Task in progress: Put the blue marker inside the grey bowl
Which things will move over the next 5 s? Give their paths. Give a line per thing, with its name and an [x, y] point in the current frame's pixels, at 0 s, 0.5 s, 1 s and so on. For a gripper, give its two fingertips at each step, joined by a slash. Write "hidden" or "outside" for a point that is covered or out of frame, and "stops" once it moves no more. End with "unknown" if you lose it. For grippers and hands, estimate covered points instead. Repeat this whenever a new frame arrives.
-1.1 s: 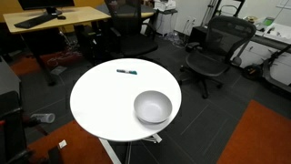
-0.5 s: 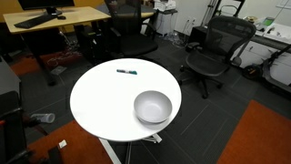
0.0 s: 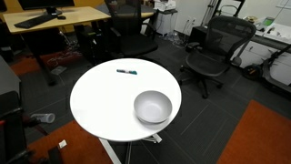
gripper: [11, 56]/[3, 44] [40, 49]/[36, 37] [65, 46]/[64, 35] [84, 48]/[86, 37] [102, 54]/[106, 43] [112, 57]/[117, 48] [119, 62]/[124, 53] [122, 65]/[126, 56] [125, 68]/[128, 59] [126, 72]/[129, 63] [126, 74]/[129, 66]

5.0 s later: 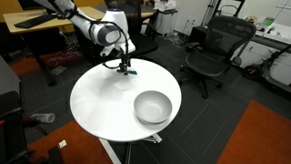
blue-green marker: [127, 72] [127, 72] [126, 68] [125, 63] [123, 61] [126, 67] [134, 76] [142, 83] [151, 90] [152, 98] [153, 105]
gripper: [126, 74]/[129, 66] [127, 74]/[128, 71] [128, 73]/[128, 71] [126, 64]/[127, 63] [124, 62]/[125, 60] [127, 68]/[129, 66] [134, 79]/[135, 76] [142, 87]/[144, 84] [151, 93]/[153, 90] [153, 99]/[157, 94] [152, 100]/[161, 87]

